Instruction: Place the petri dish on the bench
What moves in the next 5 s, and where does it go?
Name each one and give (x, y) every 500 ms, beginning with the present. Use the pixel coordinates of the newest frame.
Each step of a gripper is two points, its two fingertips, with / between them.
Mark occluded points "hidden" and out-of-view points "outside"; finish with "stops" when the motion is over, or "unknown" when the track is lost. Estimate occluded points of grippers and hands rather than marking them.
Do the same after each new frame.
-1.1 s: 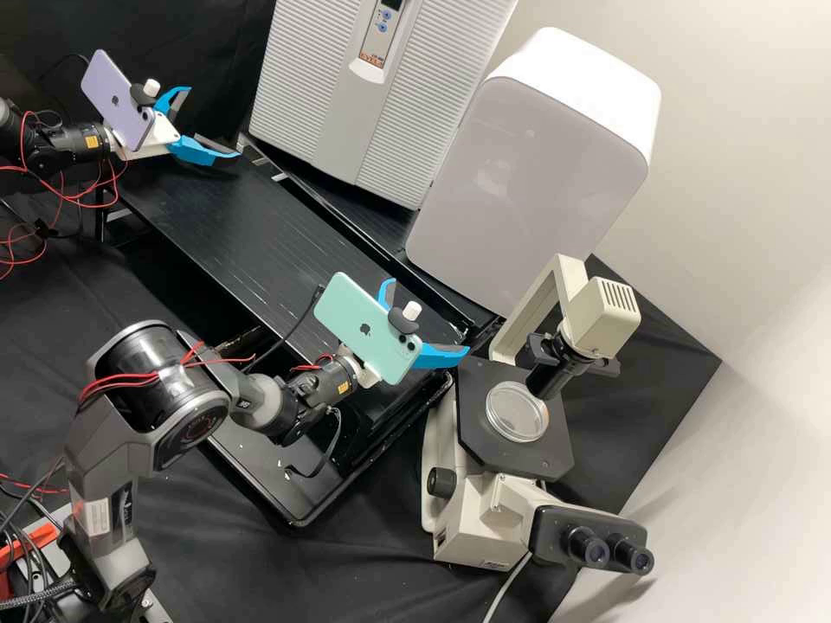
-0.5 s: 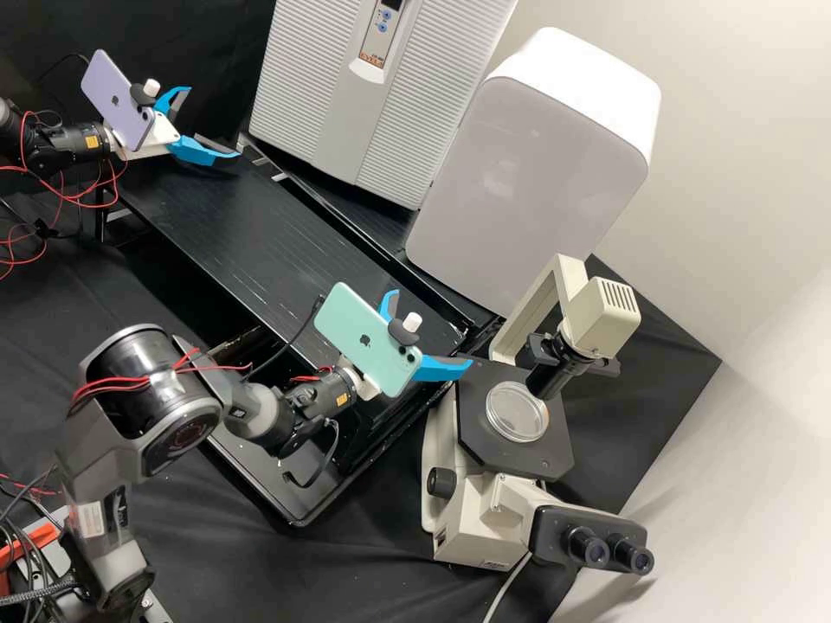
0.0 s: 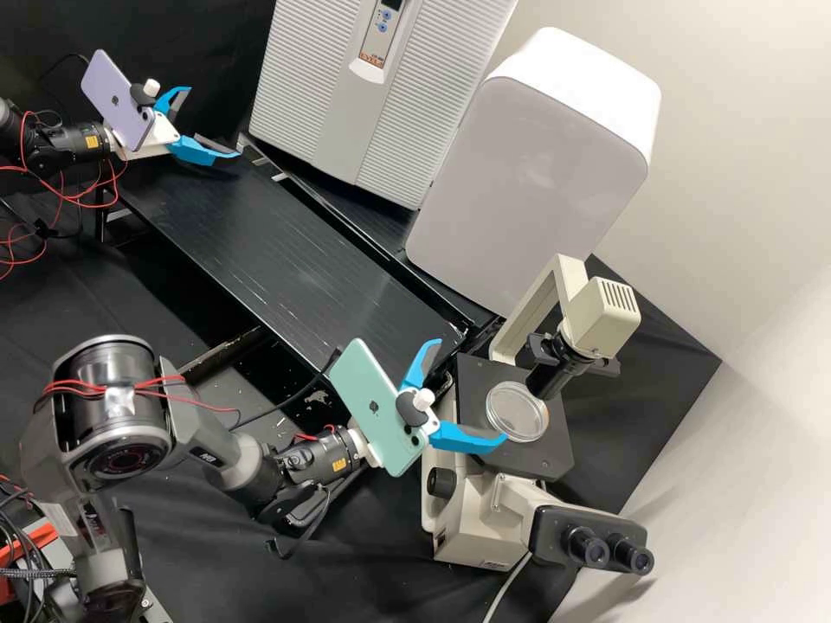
clear round petri dish: (517, 411) (517, 411) (517, 411) (517, 411) (517, 411) (517, 411) (513, 407) (508, 402) (503, 397) (431, 329) (395, 316)
right gripper: (441, 340)/(506, 437) (462, 349)/(527, 441) (482, 358)/(548, 444) (484, 359)/(550, 445) (487, 359)/(553, 444) (489, 357)/(555, 443) (490, 358)/(551, 437) (490, 359)/(544, 430) (491, 360)/(538, 423) (411, 292)/(470, 347) (372, 282)/(435, 330)

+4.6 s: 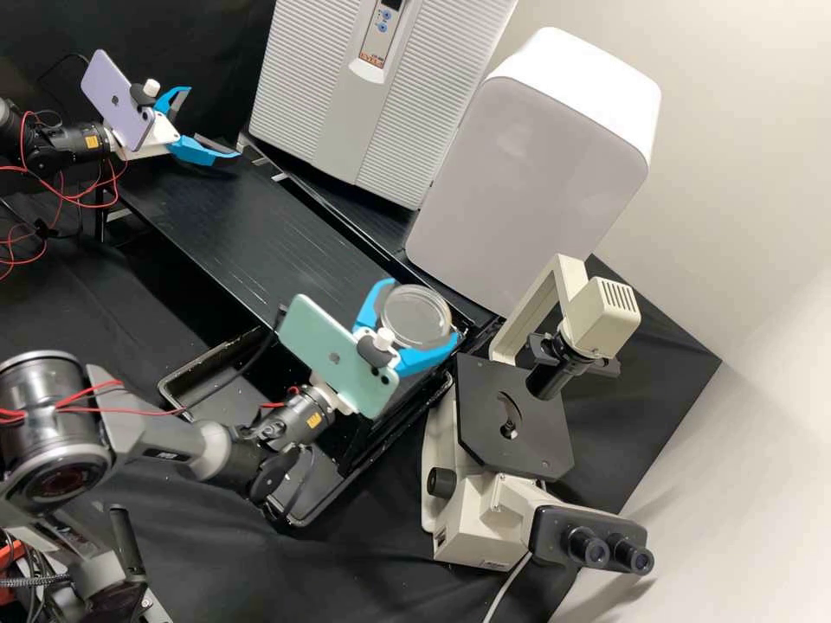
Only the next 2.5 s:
clear round petri dish: (417, 315) (389, 316) (373, 320) (373, 329) (376, 335) (377, 336)
right gripper: (395, 279)/(457, 332) (366, 282)/(429, 329) (350, 288)/(412, 331) (350, 298)/(411, 341) (354, 302)/(417, 349) (352, 303)/(427, 366)

